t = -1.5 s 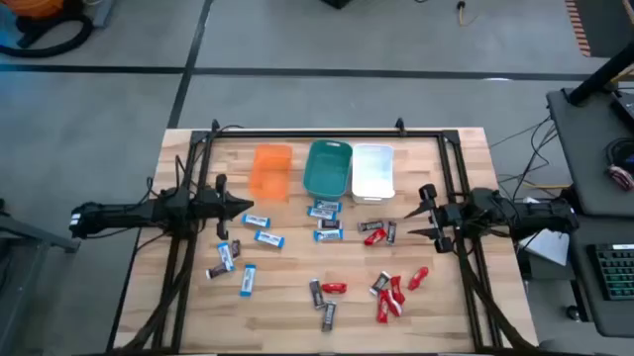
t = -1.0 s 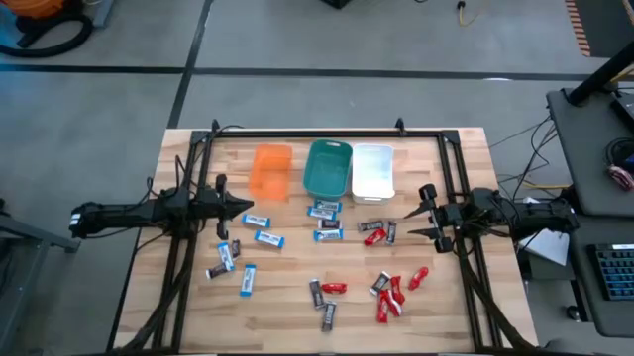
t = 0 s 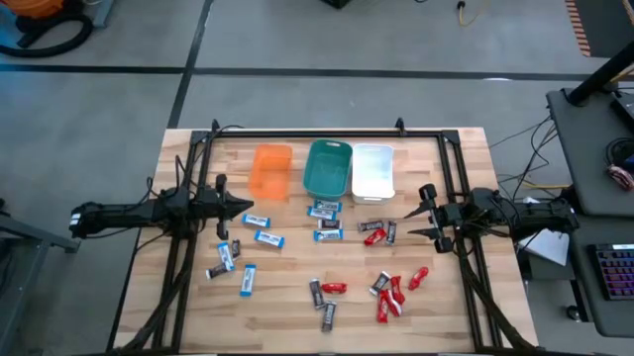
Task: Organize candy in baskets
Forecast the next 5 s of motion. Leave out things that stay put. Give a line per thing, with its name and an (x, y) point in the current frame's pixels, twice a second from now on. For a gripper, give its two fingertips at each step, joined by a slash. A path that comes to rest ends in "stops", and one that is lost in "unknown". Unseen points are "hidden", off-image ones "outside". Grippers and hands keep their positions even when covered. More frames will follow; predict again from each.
blue and white candy bar: (269, 239) (269, 239) (269, 239) (269, 239) (269, 239) (269, 239) (269, 239) (269, 239) (269, 239) (269, 239) (269, 207)
robot's left gripper: (254, 204)/(254, 204) (254, 204)/(254, 204) (245, 193)/(245, 193) (241, 197)/(241, 197) (255, 213)/(255, 213) (267, 237)/(267, 237) (270, 246)/(270, 246) (270, 238)/(269, 247) (269, 233)/(268, 244) (269, 237)/(268, 242) (280, 240)/(279, 244)

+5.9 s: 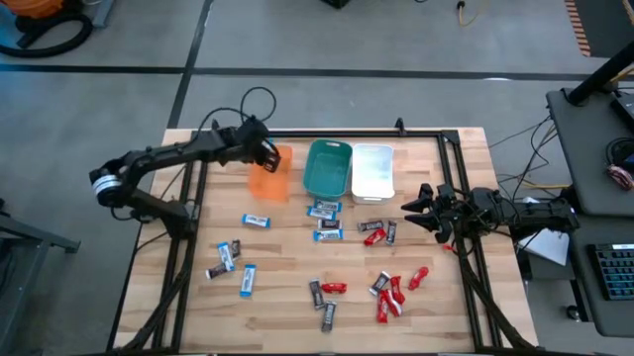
blue and white candy bar: (267, 148) hidden hidden hidden hidden (269, 175) stops
red wrapped candy: (374, 237) (374, 237) (374, 237) (374, 237) (374, 237) (374, 237) (374, 237) hidden hidden hidden (332, 158)
robot's left gripper: (263, 154)/(265, 155) (264, 160)/(266, 162) (263, 160)/(269, 165) (289, 179)/(291, 187) (287, 214)/(287, 223) (279, 224)/(278, 233) (279, 226)/(278, 235) (279, 225)/(278, 234) (279, 223)/(279, 232) (277, 225)/(277, 234) (257, 233)/(257, 242)
robot's right gripper: (402, 218)/(399, 210) (402, 218)/(399, 210) (402, 217)/(399, 210) (398, 206)/(397, 202) (390, 216)/(391, 211) (384, 230)/(385, 220) (375, 241)/(375, 230) (375, 245)/(374, 236) (372, 242)/(372, 242) (334, 209)/(334, 209) (333, 163)/(333, 163)

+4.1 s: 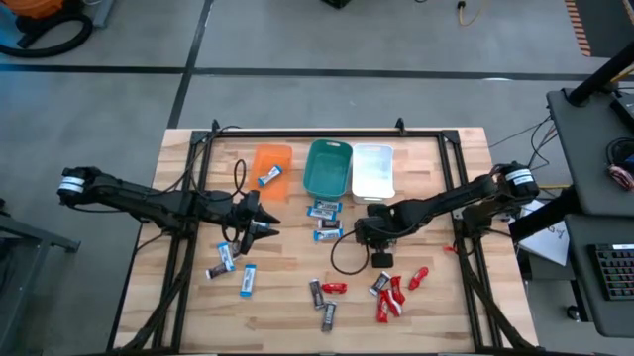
red wrapped candy: hidden hidden (332, 158) (328, 162) (320, 176) stops
robot's left gripper: (279, 223)/(279, 232) (275, 226)/(275, 235) (256, 233)/(255, 242) (257, 233)/(257, 242) (258, 234)/(259, 242) (226, 267)/(228, 275) (219, 267)/(221, 276) (216, 260)/(219, 275) (217, 259)/(220, 273) (218, 265)/(220, 270) (225, 271)/(226, 275)
robot's right gripper: (367, 242)/(367, 241) (329, 196)/(329, 196) (334, 163)/(334, 163) (329, 167)/(330, 165) (327, 172)/(330, 165) (326, 182)/(329, 174) (325, 189)/(327, 182) (325, 191)/(327, 183) (325, 191)/(327, 183) (325, 191)/(327, 184) (324, 198)/(325, 190)

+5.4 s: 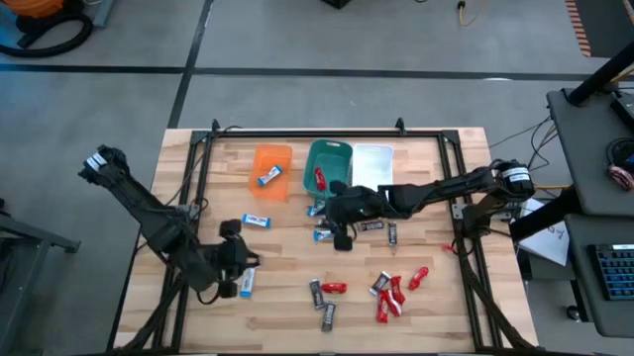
brown chocolate bar: (253, 260) (280, 244) (300, 236) (309, 233) (312, 230) (313, 230) (312, 230) (319, 220) hidden hidden hidden
robot's left gripper: (264, 258)/(263, 261) (292, 236)/(292, 240) (301, 234)/(302, 238) (312, 231)/(313, 235) (312, 230)/(313, 233) (312, 230)/(313, 233) (312, 229)/(313, 232) (311, 226)/(313, 233) (298, 220)/(301, 231) (282, 213)/(285, 223) (282, 213)/(285, 223)
robot's right gripper: (315, 227)/(314, 218) (309, 248)/(307, 238) (305, 238)/(304, 228) (306, 236)/(306, 226) (308, 233)/(308, 222) (307, 234)/(307, 218) (308, 231)/(308, 226) (310, 226)/(310, 225) (351, 165)/(352, 165) (368, 157)/(369, 155) (366, 157)/(371, 154)

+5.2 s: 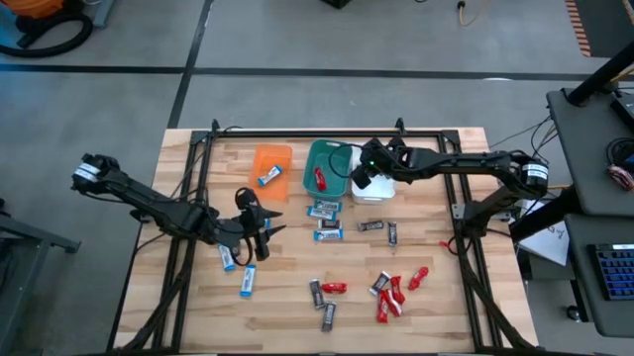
red wrapped candy: (334, 288) (334, 288) (334, 288) (334, 288) (334, 288) (334, 288) (335, 288) (334, 279) (331, 257) (331, 230) (330, 202)
robot's left gripper: (282, 215)/(285, 225) (289, 233)/(290, 243) (311, 256)/(310, 267) (326, 269)/(324, 280) (333, 279)/(331, 290) (336, 279)/(333, 295) (335, 281)/(333, 293) (335, 284)/(334, 289) (332, 263)/(332, 266) (323, 189)/(324, 192) (326, 172)/(328, 174)
robot's right gripper: (364, 161)/(368, 157) (346, 210)/(348, 206) (365, 254)/(366, 250) (381, 275)/(383, 271) (385, 278)/(387, 274) (385, 277)/(386, 273) (385, 277)/(386, 272) (385, 277)/(386, 273) (383, 274)/(384, 269) (373, 254)/(375, 250) (368, 239)/(370, 235)

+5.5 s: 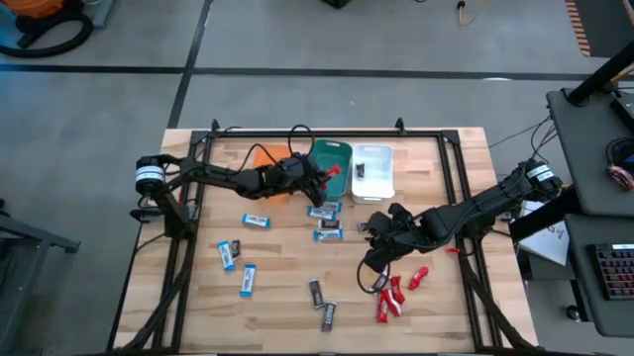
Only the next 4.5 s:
robot's left gripper: (327, 174)/(329, 176) (325, 172)/(328, 176) (326, 173)/(330, 179) (326, 193)/(328, 201) (303, 232)/(302, 242) (290, 240)/(289, 249) stops
robot's right gripper: (367, 238)/(369, 235) (366, 239)/(369, 234) (366, 239)/(369, 234) (360, 242)/(362, 237) (349, 250)/(350, 245) (340, 245)/(341, 240) (334, 243)/(335, 233) (325, 243)/(326, 232) (328, 240)/(328, 228) (331, 242)/(331, 235)

